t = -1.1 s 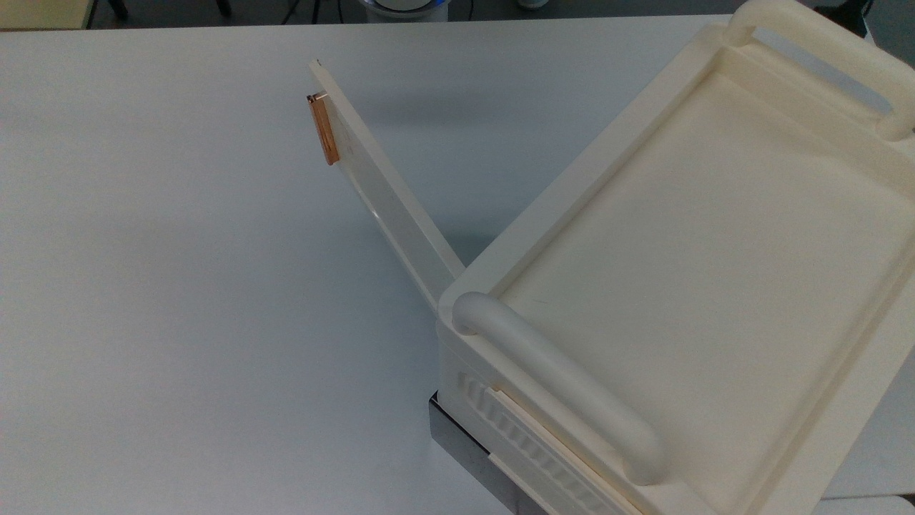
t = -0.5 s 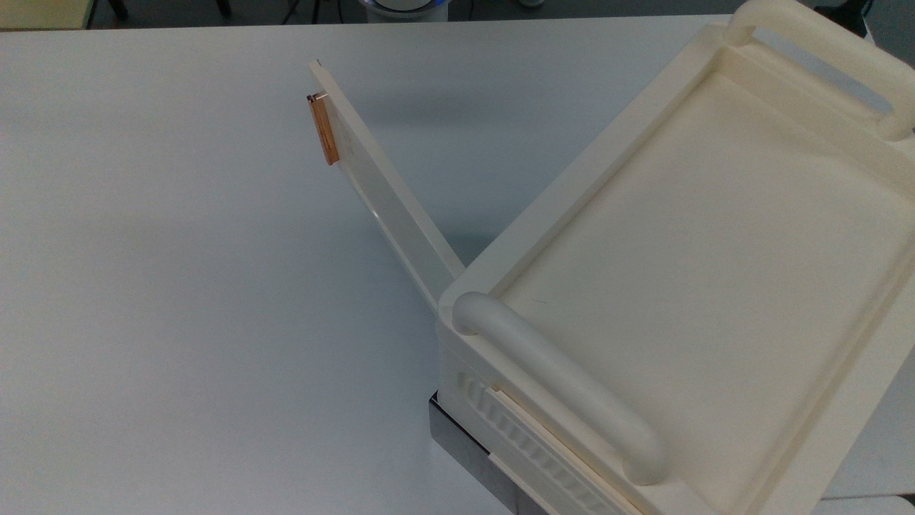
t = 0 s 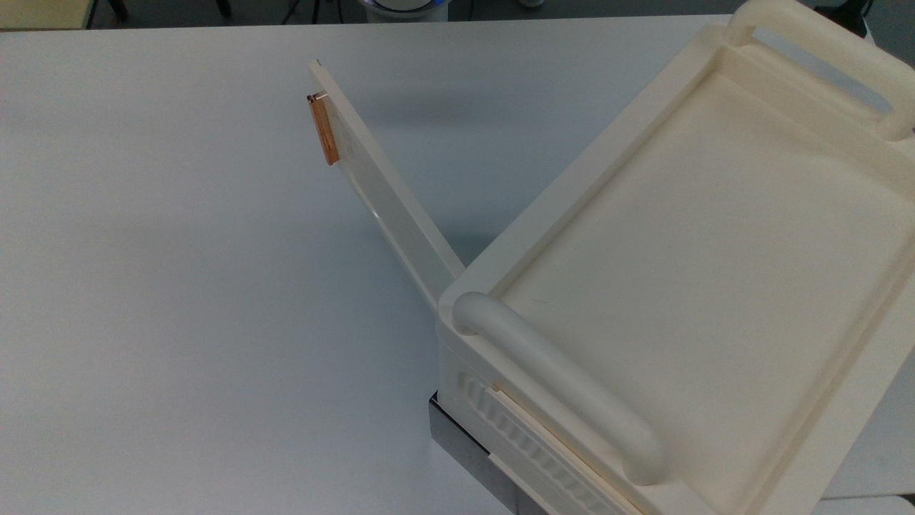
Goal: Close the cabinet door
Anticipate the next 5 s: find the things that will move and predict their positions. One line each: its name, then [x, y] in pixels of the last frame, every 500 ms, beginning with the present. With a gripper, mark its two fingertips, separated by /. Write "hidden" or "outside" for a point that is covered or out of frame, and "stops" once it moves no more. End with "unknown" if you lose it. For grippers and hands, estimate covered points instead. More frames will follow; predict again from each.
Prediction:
cream cabinet door with copper handle: [392, 202] [392, 202] [392, 202] [392, 202] [392, 202] [392, 202] [392, 202] [424, 193] [480, 177] [513, 179] hidden
gripper: [244, 1]/[327, 4] [244, 1]/[327, 4] [245, 2]/[328, 5] [243, 3]/[326, 5] [238, 49]/[291, 51] [208, 115]/[209, 115] [251, 209]/[252, 209] [322, 231]/[323, 231] [413, 229]/[414, 229] [506, 217]/[507, 217] [545, 221]/[546, 221]

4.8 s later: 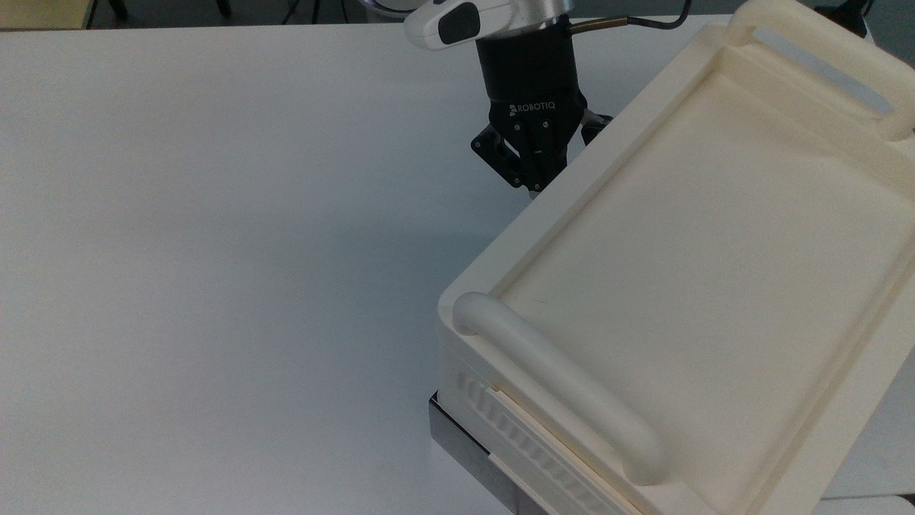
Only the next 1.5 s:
gripper: [559, 223]/[560, 223] [471, 172]/[472, 172] [398, 46]/[444, 52] outside

